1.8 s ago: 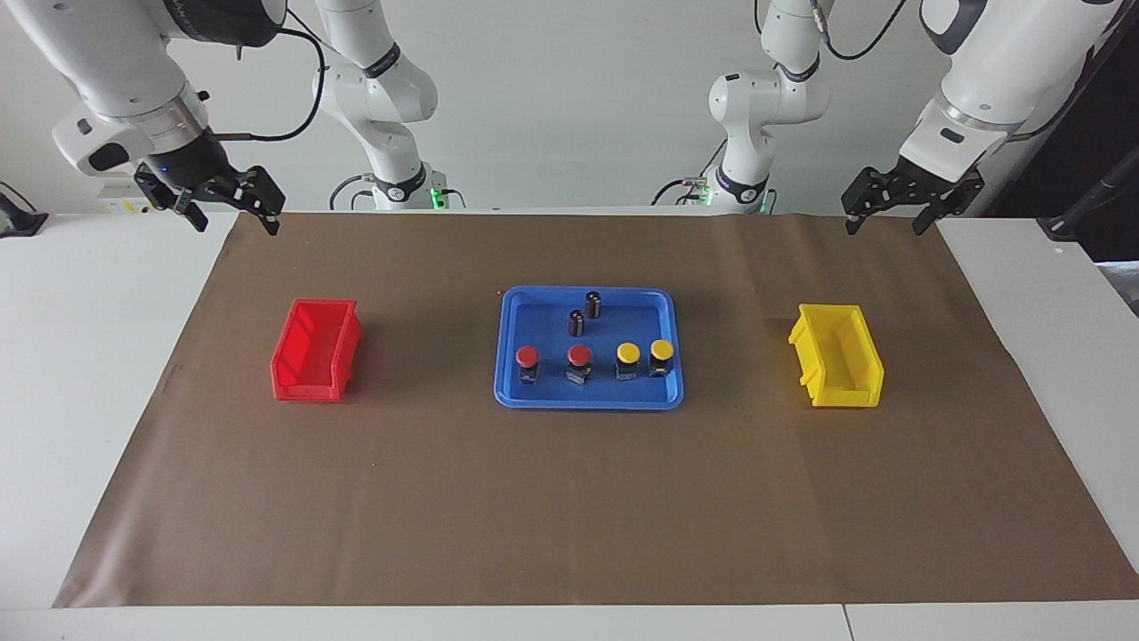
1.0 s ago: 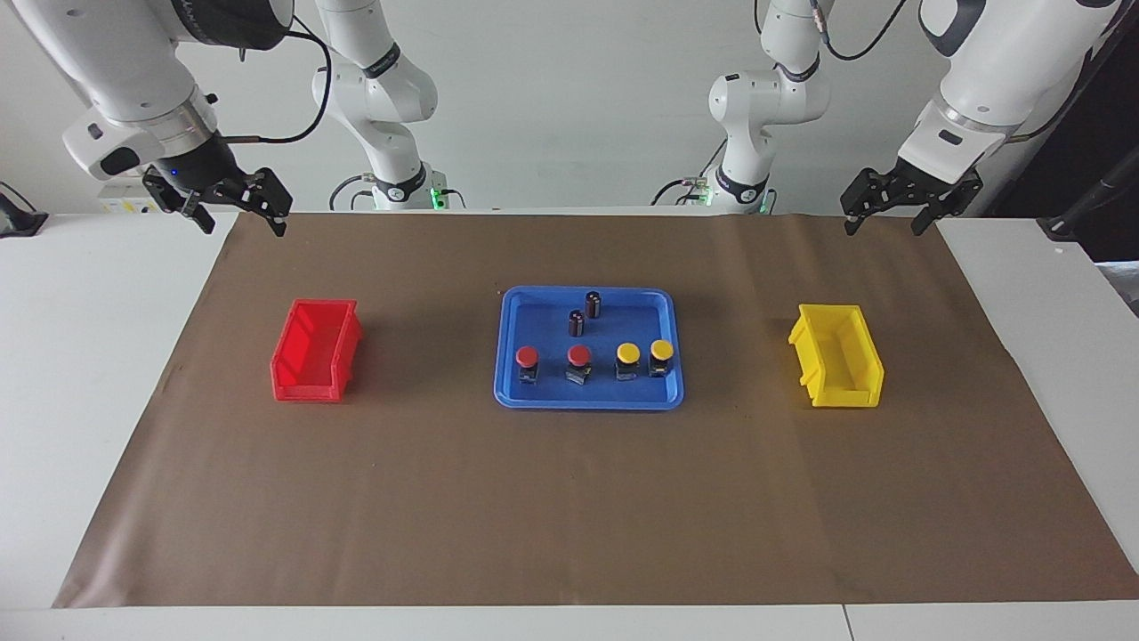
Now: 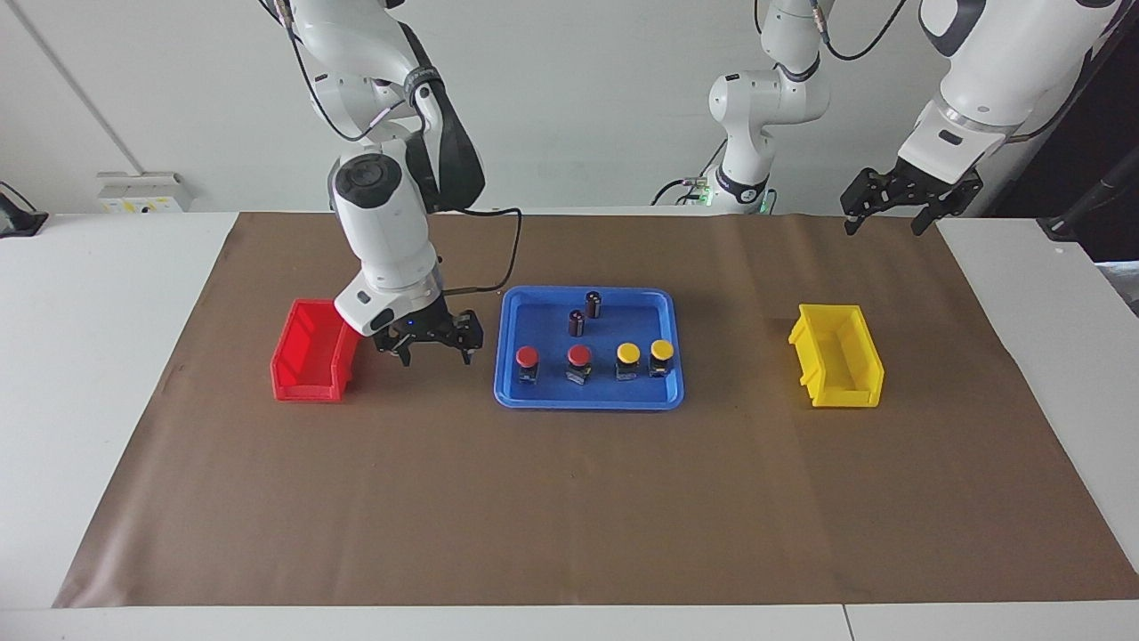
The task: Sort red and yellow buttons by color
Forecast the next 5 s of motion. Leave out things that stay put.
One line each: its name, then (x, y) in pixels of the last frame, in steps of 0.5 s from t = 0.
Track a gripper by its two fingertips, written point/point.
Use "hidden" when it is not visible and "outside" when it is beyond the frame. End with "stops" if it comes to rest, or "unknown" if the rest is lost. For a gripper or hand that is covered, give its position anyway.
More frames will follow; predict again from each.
red push button: (527, 363) (527, 363) (527, 363) (527, 363) (524, 361) (426, 334) (309, 318) (306, 320) (319, 330) stops
robot's left gripper: (853, 230)/(915, 229) (853, 230)/(915, 229) (853, 230)/(915, 229) (853, 230)/(915, 229) (846, 229)/(908, 229) (851, 236)/(914, 235) (851, 236)/(913, 235) (850, 237)/(912, 235) (840, 253)/(900, 250) (679, 318)/(726, 312) (661, 346)/(700, 340)
robot's right gripper: (406, 361)/(462, 359) (454, 371)/(507, 371) (491, 373)/(537, 373) (510, 366)/(551, 365) (515, 367)/(538, 366) (448, 340)/(471, 338) (289, 317)/(312, 313) (295, 325)/(317, 322) (308, 332)/(329, 329) (303, 335)/(340, 330) (272, 320)/(323, 312)

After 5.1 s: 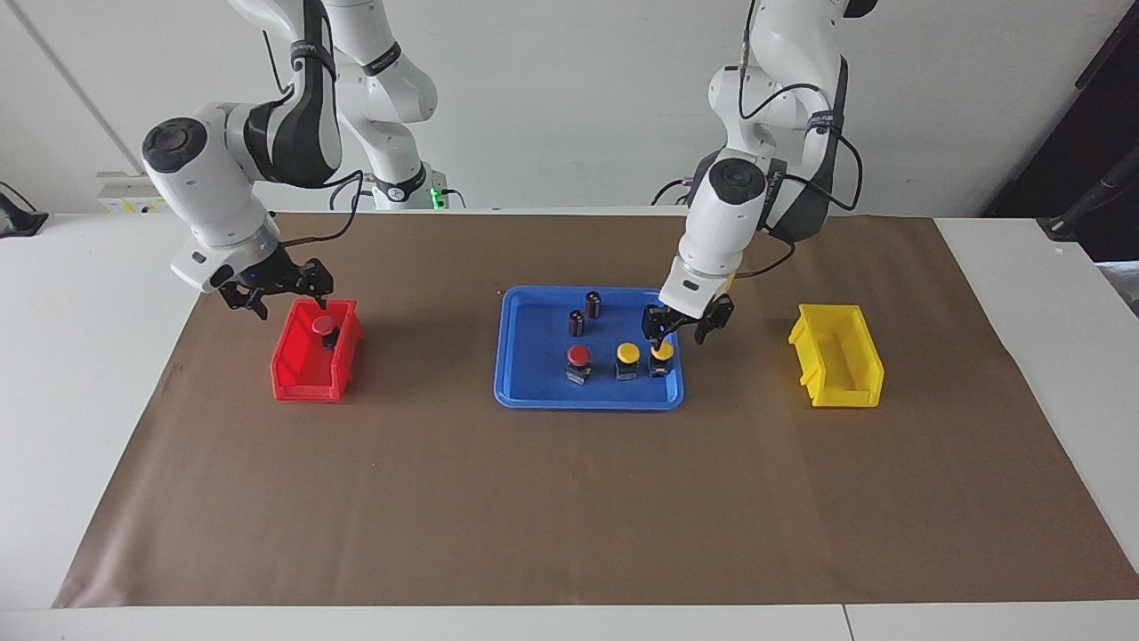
red push button: (578, 363) (578, 363) (578, 363) (578, 363) (578, 363) (578, 363) (578, 363) (514, 340) (377, 316) (296, 334) (307, 350)
yellow push button: (660, 358) (660, 358) (660, 358) (730, 312) (844, 319) (841, 326) (830, 332) stops
robot's left gripper: (657, 349)/(696, 342) (648, 353)/(685, 348) (652, 355)/(673, 352) (730, 305)/(753, 302) (866, 307)/(889, 307) (836, 321)/(857, 321) (823, 332)/(844, 331) (827, 329)/(860, 328) (874, 247)/(935, 247) (734, 314)/(787, 307) (620, 352)/(668, 344)
robot's right gripper: (267, 316)/(321, 308) (245, 279)/(305, 269) (263, 266)/(324, 255) (354, 274)/(414, 267) (542, 339)/(596, 340) (554, 360)/(603, 361) (563, 360)/(591, 360) (551, 348)/(573, 348) (327, 308)/(354, 305) (278, 331)/(303, 327) (292, 349)/(316, 345)

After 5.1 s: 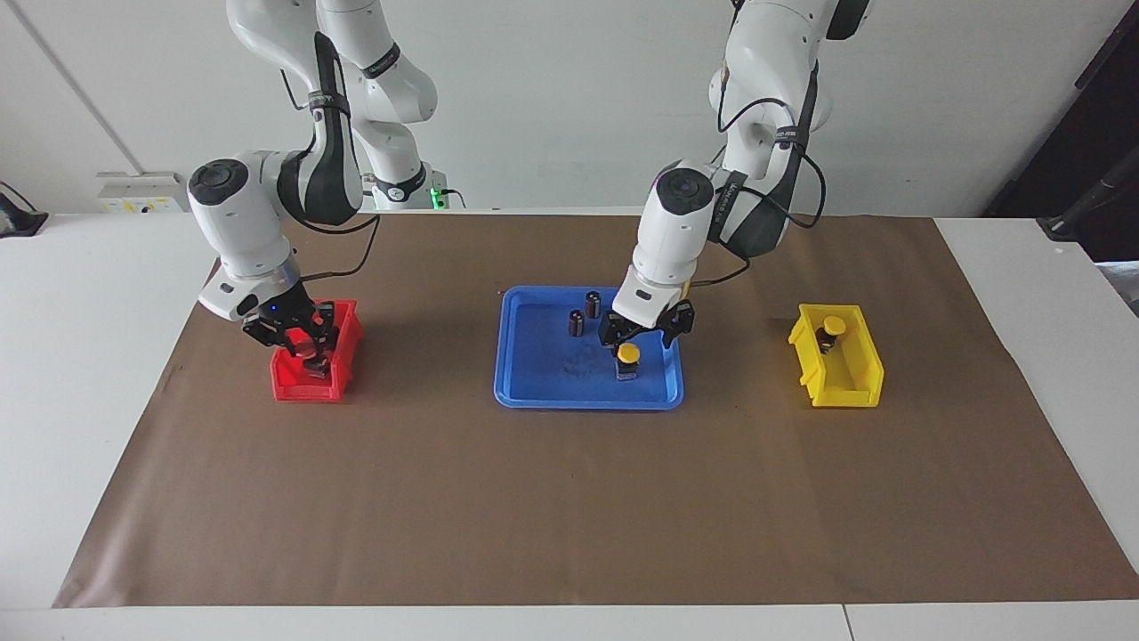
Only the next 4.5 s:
yellow push button: (626, 360) (626, 360) (630, 361) (722, 352) (853, 351) (852, 357) (843, 361) stops
robot's left gripper: (616, 354)/(663, 347) (609, 360)/(652, 351) (619, 363)/(639, 359) (725, 339)/(748, 335) (854, 346)/(878, 344) (848, 354)/(870, 352) (838, 363)/(858, 360) (833, 365)/(860, 361) (849, 347)/(892, 343) (869, 264)/(929, 263)
robot's right gripper: (295, 354)/(319, 350) (284, 351)/(328, 343) (224, 276)/(287, 270) (188, 234)/(256, 232) (192, 241)/(259, 241) (197, 238)/(263, 237) stops

